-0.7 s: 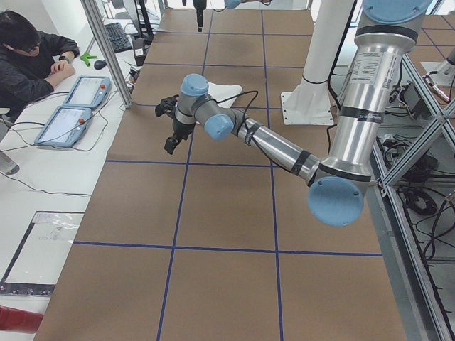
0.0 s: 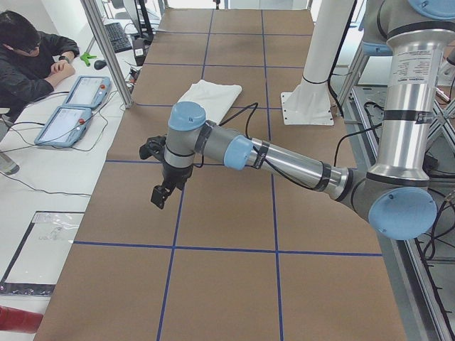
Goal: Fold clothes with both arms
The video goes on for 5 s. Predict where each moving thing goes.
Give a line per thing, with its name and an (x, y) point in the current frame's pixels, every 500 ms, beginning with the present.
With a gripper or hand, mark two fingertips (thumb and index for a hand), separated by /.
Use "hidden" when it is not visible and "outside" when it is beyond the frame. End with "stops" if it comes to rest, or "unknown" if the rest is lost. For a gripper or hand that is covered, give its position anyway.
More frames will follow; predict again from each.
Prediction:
hand on the left: (53, 67)/(56, 72) (53, 67)/(56, 72) (51, 67)/(55, 72) (47, 67)/(52, 72) (43, 67)/(49, 72) (41, 70)/(45, 75) (42, 70)/(46, 74) stops
hand on the right: (65, 65)/(70, 65) (65, 65)/(70, 65) (65, 65)/(71, 65) (66, 65)/(72, 64) (67, 65)/(72, 64) (69, 64)/(75, 64) (72, 60)/(79, 61) (76, 56)/(83, 58) stops
robot's left gripper: (166, 221)/(184, 203) (184, 262)/(198, 238) (193, 260)/(205, 235) (199, 258)/(211, 233) (200, 258)/(211, 233) (203, 259)/(213, 234) (202, 255)/(213, 229) (199, 249)/(211, 224) (197, 244)/(210, 220) (198, 244)/(210, 220) (203, 248)/(215, 224)
robot's right gripper: (224, 9)/(220, 3) (239, 7)/(236, 1) stops

